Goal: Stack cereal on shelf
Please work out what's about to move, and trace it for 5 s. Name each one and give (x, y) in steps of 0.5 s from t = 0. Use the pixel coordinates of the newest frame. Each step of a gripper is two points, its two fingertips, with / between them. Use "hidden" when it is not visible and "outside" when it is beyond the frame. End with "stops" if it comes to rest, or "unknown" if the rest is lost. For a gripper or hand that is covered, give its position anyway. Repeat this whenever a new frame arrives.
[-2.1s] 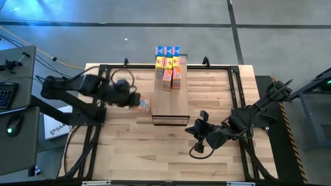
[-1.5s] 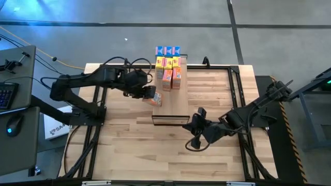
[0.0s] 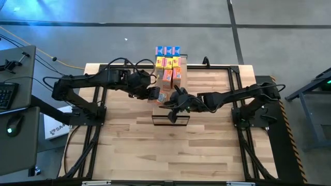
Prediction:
orange cereal box: (158, 98) (159, 98) (159, 98) (159, 98) (159, 98) (158, 98) (158, 98) (158, 94) (157, 89) (158, 85) (159, 84)
robot's left gripper: (153, 98)/(158, 98) (152, 98)/(159, 98) (154, 94)/(160, 96) (144, 100)/(145, 101) (151, 100)/(151, 100) (147, 92)/(147, 92) (149, 93)/(149, 93) (152, 91)/(152, 91) (151, 87)/(151, 87) (153, 85)/(153, 85) (155, 84)/(155, 84)
robot's right gripper: (165, 103)/(165, 103) (165, 103)/(165, 103) (166, 102)/(166, 102) (166, 101)/(166, 101) (164, 97)/(164, 97) (166, 106)/(166, 106) (160, 109)/(160, 109) (158, 104)/(158, 104) (158, 98)/(158, 98) (157, 94)/(157, 94) (158, 91)/(158, 91)

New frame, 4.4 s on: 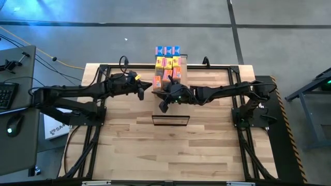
robot's left gripper: (152, 84)/(152, 84) (156, 85)/(156, 85) (155, 84)/(155, 84) (155, 84)/(155, 84) (158, 101)/(158, 101) (162, 93)/(162, 93) (162, 89)/(162, 89) (162, 93)/(162, 93) (151, 91)/(151, 91) (144, 85)/(144, 85) (138, 81)/(138, 81)
robot's right gripper: (157, 94)/(157, 94) (157, 92)/(157, 92) (159, 89)/(159, 89) (159, 91)/(159, 91) (173, 93)/(173, 93) (174, 93)/(174, 93) (175, 92)/(175, 92) (178, 94)/(178, 94) (188, 99)/(188, 99) (208, 92)/(208, 92) (215, 92)/(215, 92)

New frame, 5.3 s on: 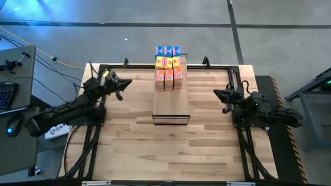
robot's left gripper: (133, 81)/(133, 81) (127, 83)/(127, 83) (125, 86)/(125, 86) (125, 87)/(125, 87) (126, 87)/(126, 87) (126, 89)/(126, 89) stops

